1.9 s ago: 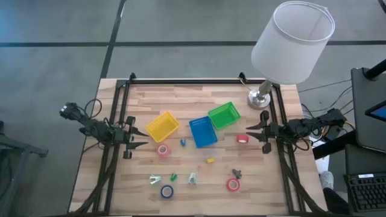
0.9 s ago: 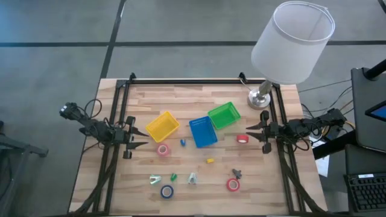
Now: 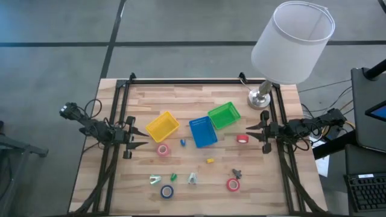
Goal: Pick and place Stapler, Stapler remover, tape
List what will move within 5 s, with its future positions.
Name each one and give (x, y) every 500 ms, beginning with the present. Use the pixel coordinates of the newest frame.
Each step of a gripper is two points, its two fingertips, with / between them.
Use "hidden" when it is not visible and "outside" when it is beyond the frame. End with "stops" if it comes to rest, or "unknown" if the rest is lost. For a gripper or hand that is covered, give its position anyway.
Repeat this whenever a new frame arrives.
robot's left gripper: (149, 137)/(149, 143) (149, 137)/(149, 143) (149, 137)/(149, 143) (149, 137)/(149, 143) (149, 137)/(149, 143) (149, 137)/(149, 143) (149, 137)/(149, 143) (149, 137)/(149, 143) (149, 135)/(148, 141) (146, 132)/(145, 138) (144, 128)/(144, 135)
robot's right gripper: (246, 133)/(246, 129) (246, 132)/(246, 129) (246, 133)/(246, 129) (246, 132)/(246, 129) (246, 133)/(246, 129) (246, 132)/(246, 129) (246, 133)/(246, 129) (246, 132)/(246, 129) (248, 131)/(247, 127) (250, 133)/(249, 127) (248, 126)/(249, 118)

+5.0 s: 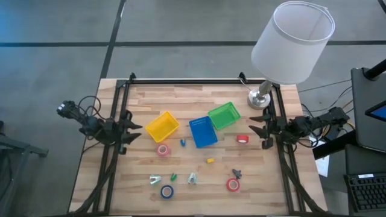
robot's left gripper: (144, 128)/(144, 135) (154, 130)/(154, 141) (173, 138)/(172, 148) (186, 141)/(183, 150) (184, 138)/(181, 146) (184, 139)/(182, 144) (183, 142)/(183, 143) (180, 138)/(179, 140) (169, 121)/(169, 123) (166, 122)/(166, 124) (165, 121)/(166, 124)
robot's right gripper: (248, 126)/(249, 118) (248, 123)/(249, 113) (237, 130)/(238, 121) (233, 132)/(234, 123) stops

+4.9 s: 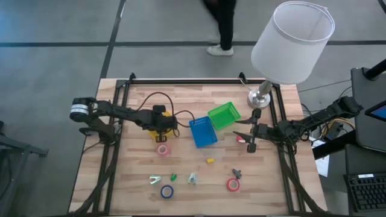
robot's left gripper: (165, 121)/(165, 124) (170, 119)/(170, 125) (179, 132)/(179, 138) (180, 163)/(181, 169) (175, 171)/(177, 176) (177, 175)/(179, 181) (176, 175)/(178, 180) (174, 174)/(177, 181) (174, 173)/(176, 180) (173, 173)/(174, 176) (173, 165)/(174, 168)
robot's right gripper: (233, 131)/(234, 122) (233, 131)/(234, 122) (233, 131)/(234, 122) (233, 131)/(234, 122) (234, 128)/(237, 118) (235, 125)/(238, 115) (235, 125)/(239, 115) (232, 127)/(233, 117) (218, 137)/(220, 127) (212, 140)/(213, 131) (212, 141)/(213, 131)

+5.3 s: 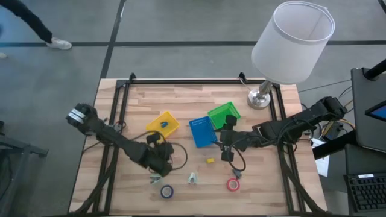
robot's left gripper: (170, 149)/(171, 152) (164, 130)/(166, 133) (158, 132)/(159, 134) (155, 130)/(158, 134) (160, 127)/(163, 132) (167, 129)/(169, 134) (173, 136)/(174, 140) (177, 141)/(178, 146) (177, 142)/(178, 146) stops
robot's right gripper: (212, 141)/(213, 131) (212, 141)/(213, 131) (212, 141)/(213, 131) (212, 141)/(213, 131) (212, 141)/(213, 131) (214, 148)/(214, 139) (217, 154)/(217, 145) (218, 159)/(217, 150) (216, 160)/(215, 152) (208, 167)/(208, 159) (208, 166)/(208, 158)

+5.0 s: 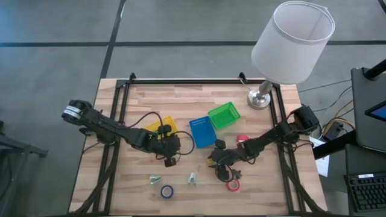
small yellow stapler: (210, 160) (210, 161) (204, 162) (198, 163) (191, 160) (186, 155) (185, 153) (184, 153) (184, 153) hidden hidden
robot's left gripper: (179, 143)/(180, 148) (179, 144)/(180, 148) (180, 145)/(181, 149) (183, 151)/(183, 155) (184, 156)/(184, 161) (185, 153)/(185, 160) (185, 152)/(185, 157) (185, 153)/(185, 156) (185, 153)/(185, 156) (176, 141)/(177, 143) (159, 132)/(160, 134)
robot's right gripper: (208, 166)/(208, 158) (208, 165)/(208, 160) (206, 165)/(206, 162) (196, 168)/(196, 164) (188, 163)/(188, 159) (183, 157)/(183, 153) (183, 155)/(183, 151) (183, 156)/(183, 151) (184, 156)/(183, 148) (189, 154)/(189, 146) (190, 155)/(190, 147)

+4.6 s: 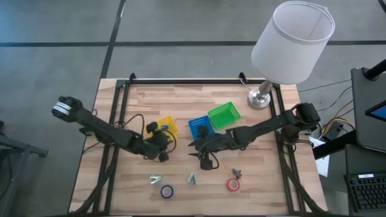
robot's left gripper: (172, 137)/(173, 140) (159, 134)/(160, 136) (161, 135)/(163, 138) (162, 132)/(164, 137) (171, 130)/(173, 135) (172, 142)/(172, 146) stops
robot's right gripper: (189, 154)/(189, 146) (190, 155)/(190, 147) (190, 155)/(190, 147) (191, 157)/(191, 149) (199, 170)/(198, 162) (203, 177)/(201, 169) (223, 170)/(224, 163) (231, 174)/(234, 167) (235, 173)/(238, 167) (239, 173)/(239, 171) (227, 174)/(228, 173)

